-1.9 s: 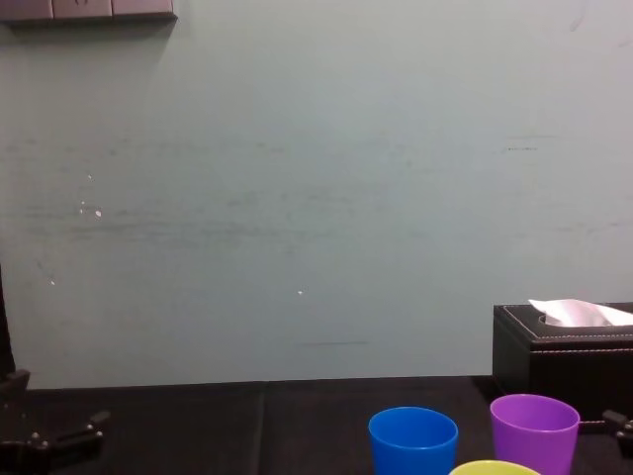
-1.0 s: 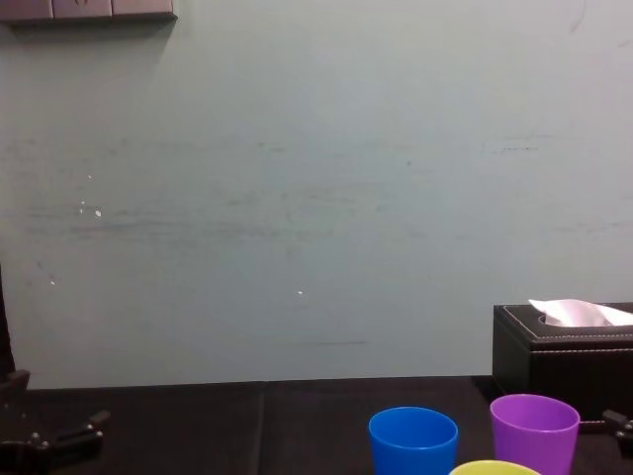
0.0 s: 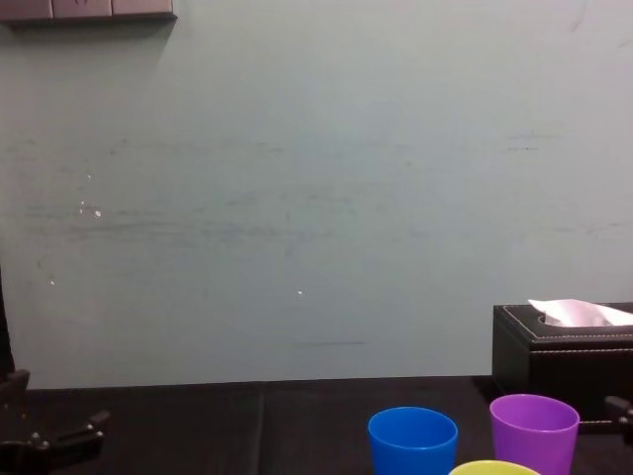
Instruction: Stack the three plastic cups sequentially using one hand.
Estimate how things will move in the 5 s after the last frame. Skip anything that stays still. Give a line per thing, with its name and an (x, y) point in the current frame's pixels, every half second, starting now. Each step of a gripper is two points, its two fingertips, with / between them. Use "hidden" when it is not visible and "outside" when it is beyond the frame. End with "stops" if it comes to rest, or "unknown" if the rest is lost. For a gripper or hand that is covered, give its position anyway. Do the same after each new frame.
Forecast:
yellow plastic cup: (494, 472) (494, 472) (494, 472) (494, 472) (493, 471) (492, 471) (492, 472) (492, 472) (495, 468) (498, 418) (483, 330)
right gripper: (609, 404)/(631, 384) outside outside outside outside outside outside outside outside (458, 426)/(516, 411) (444, 325)/(500, 295)

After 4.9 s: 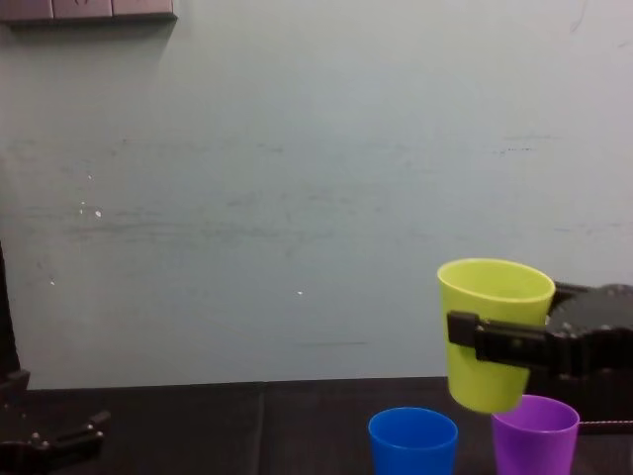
yellow plastic cup: (493, 332) (445, 325) (427, 343) (411, 360) (411, 378) (412, 392) (411, 441) stops
right gripper: (453, 327)/(510, 296) (408, 317)/(461, 292) (392, 334)/(442, 311) (377, 353)/(426, 328) (377, 373)/(426, 344) (378, 388)/(427, 359) (372, 397)/(432, 363) (378, 380)/(440, 347) (449, 370)/(529, 337) (481, 408)/(559, 378) (513, 445)/(588, 419)

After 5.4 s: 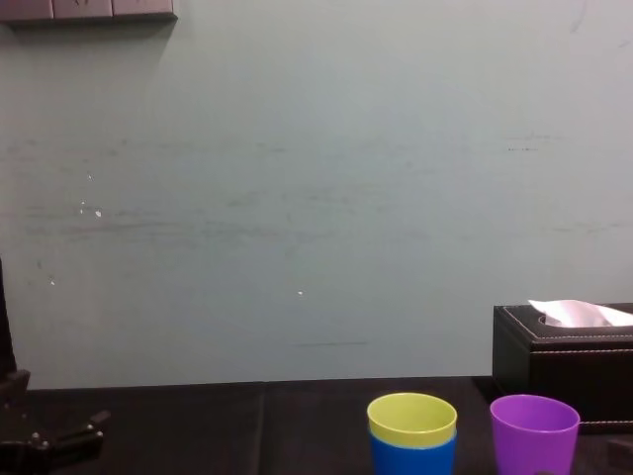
purple plastic cup: (534, 451) (534, 451) (534, 451) (534, 451) (534, 451) (532, 451) (531, 426) (524, 359) (474, 303) (420, 311) (416, 335)
right gripper: (538, 473)/(612, 452) (527, 473)/(601, 448) (504, 473)/(573, 445) (497, 469)/(562, 437) (491, 466)/(557, 434) (494, 463)/(550, 434) (498, 433)/(546, 410) (492, 360)/(539, 343) (442, 301)/(489, 285) (389, 309)/(433, 292) (385, 333)/(428, 315)

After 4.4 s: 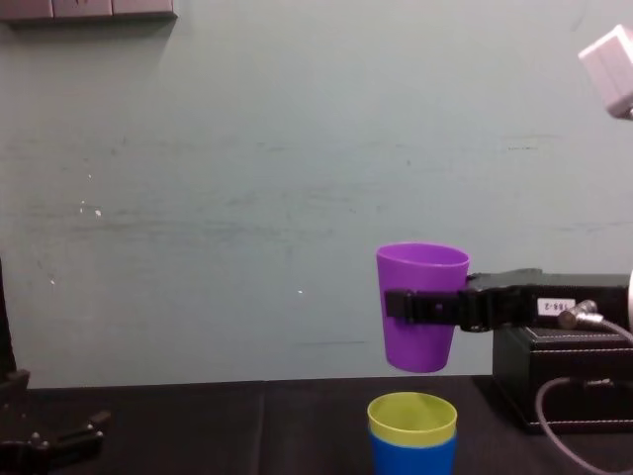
purple plastic cup: (420, 306) (416, 330) (412, 354) (408, 373) (407, 383) (411, 425) (411, 435) stops
right gripper: (390, 304)/(434, 288) (386, 328)/(429, 310) (382, 352)/(424, 333) (377, 375)/(419, 352) (377, 384)/(419, 361) (372, 387)/(430, 361) (406, 345)/(472, 325) (467, 356)/(539, 339) (523, 402)/(603, 386) (521, 412)/(601, 397) (522, 412)/(602, 396)

